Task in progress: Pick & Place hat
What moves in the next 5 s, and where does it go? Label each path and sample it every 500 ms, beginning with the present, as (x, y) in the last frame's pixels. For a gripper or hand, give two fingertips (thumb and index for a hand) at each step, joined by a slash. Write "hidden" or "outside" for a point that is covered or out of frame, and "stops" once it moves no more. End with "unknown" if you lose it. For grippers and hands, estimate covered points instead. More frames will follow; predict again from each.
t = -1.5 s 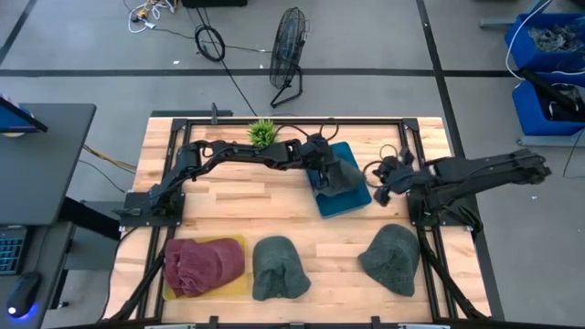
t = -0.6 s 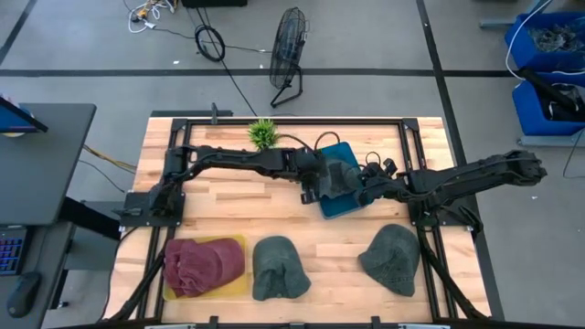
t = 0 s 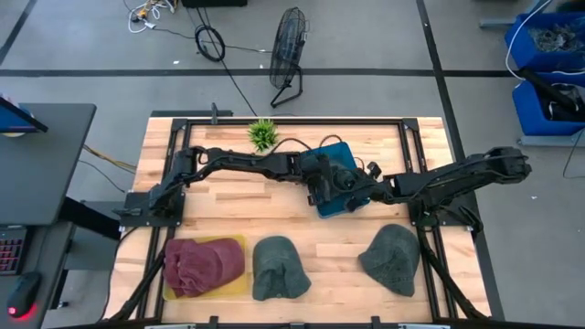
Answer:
dark grey cap: (391, 260) (391, 260) (391, 260) (390, 262) (390, 267) (392, 270) (392, 270) (390, 254) (365, 192) (341, 174) (337, 176)
robot's left gripper: (324, 180)/(324, 181) (317, 167)/(318, 169) (313, 168)/(314, 171) (313, 168)/(314, 171) (312, 165)/(313, 168) (312, 165)/(313, 168) (312, 165)/(313, 168) (312, 165)/(313, 168) (311, 151)/(313, 154) (309, 142)/(310, 146) (304, 146)/(306, 150)
robot's right gripper: (344, 182)/(344, 182) (362, 203)/(362, 202) (389, 244)/(391, 237) (396, 255)/(400, 247) (397, 269)/(401, 261) (394, 272)/(397, 263) (394, 267)/(395, 263) (397, 257)/(397, 257) (364, 192)/(364, 192) (344, 165)/(344, 165) (340, 174)/(340, 174)

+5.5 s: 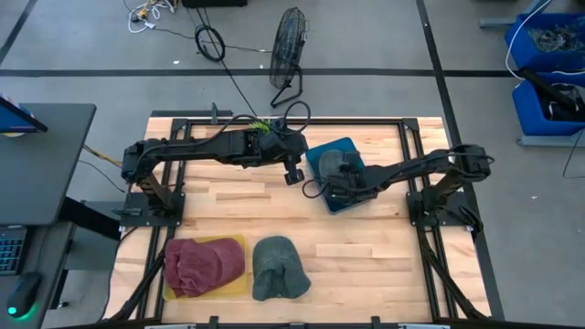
dark grey cap: (279, 270) (279, 270) (279, 270) (279, 270) (279, 270) (279, 270) (279, 270) (282, 270) (297, 251) (305, 226) (306, 218)
robot's left gripper: (303, 146)/(305, 150) (302, 147)/(303, 151) (284, 160)/(285, 164) (268, 213)/(269, 217) (263, 263)/(264, 269) (266, 252)/(268, 264) (271, 258)/(272, 269) (274, 259)/(274, 264) (290, 248)/(290, 249) (301, 215)/(301, 215) (297, 210)/(297, 211)
robot's right gripper: (343, 173)/(343, 169) (345, 166)/(344, 156) (361, 162)/(363, 151) (358, 168)/(362, 157) (343, 174)/(347, 164) (341, 180)/(344, 170) (341, 180)/(344, 170) (336, 181)/(339, 171) (325, 213)/(325, 201) (307, 233)/(305, 221) (302, 224)/(302, 212)

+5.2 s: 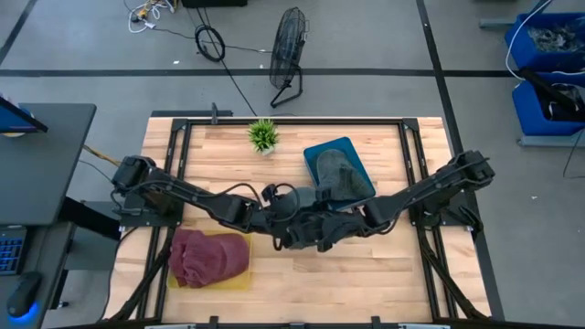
dark grey cap: (305, 218) (296, 222) (314, 204) (332, 186) (343, 177) (336, 182) (334, 181) (333, 180) (333, 178) (337, 172) (337, 173)
robot's left gripper: (300, 212)/(301, 213) (298, 218)/(299, 219) (295, 212)/(296, 217) (294, 210)/(296, 217) (293, 210)/(295, 217) (293, 209)/(296, 216) (295, 197)/(298, 204) (313, 196)/(314, 199) (320, 195)/(321, 195) (323, 187)/(323, 187) (307, 178)/(308, 178)
robot's right gripper: (302, 219)/(302, 208) (307, 210)/(307, 209) (319, 203)/(319, 202) (347, 166)/(347, 165) (350, 169)/(350, 168) (343, 176)/(343, 175) (339, 174)/(340, 167) (352, 175)/(355, 168) (343, 192)/(343, 192) (344, 184)/(345, 184) (355, 180)/(355, 180)

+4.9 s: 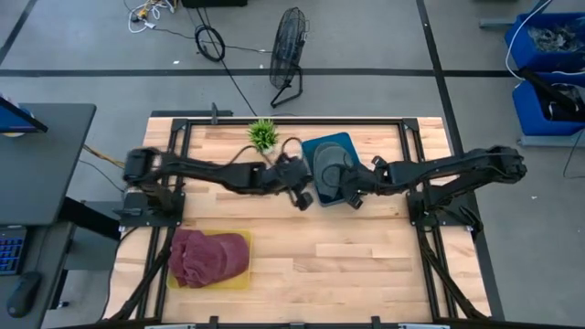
robot's left gripper: (317, 181)/(317, 181) (256, 179)/(256, 180) (218, 197)/(218, 197) (236, 193)/(236, 193) (224, 177)/(224, 177) (224, 174)/(224, 174) (223, 166)/(223, 167) stops
robot's right gripper: (353, 181)/(353, 181) (358, 173)/(358, 173) (375, 187)/(376, 187) (387, 209)/(386, 209) (394, 189)/(394, 189) (380, 199)/(380, 198) (369, 199)/(369, 199) (370, 209)/(370, 208) stops

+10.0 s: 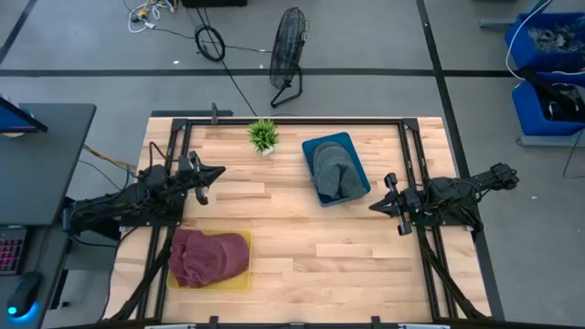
gloved hand: outside outside outside outside outside outside outside outside (2, 298)/(10, 284) (8, 297)/(23, 279) (9, 297)/(26, 278)

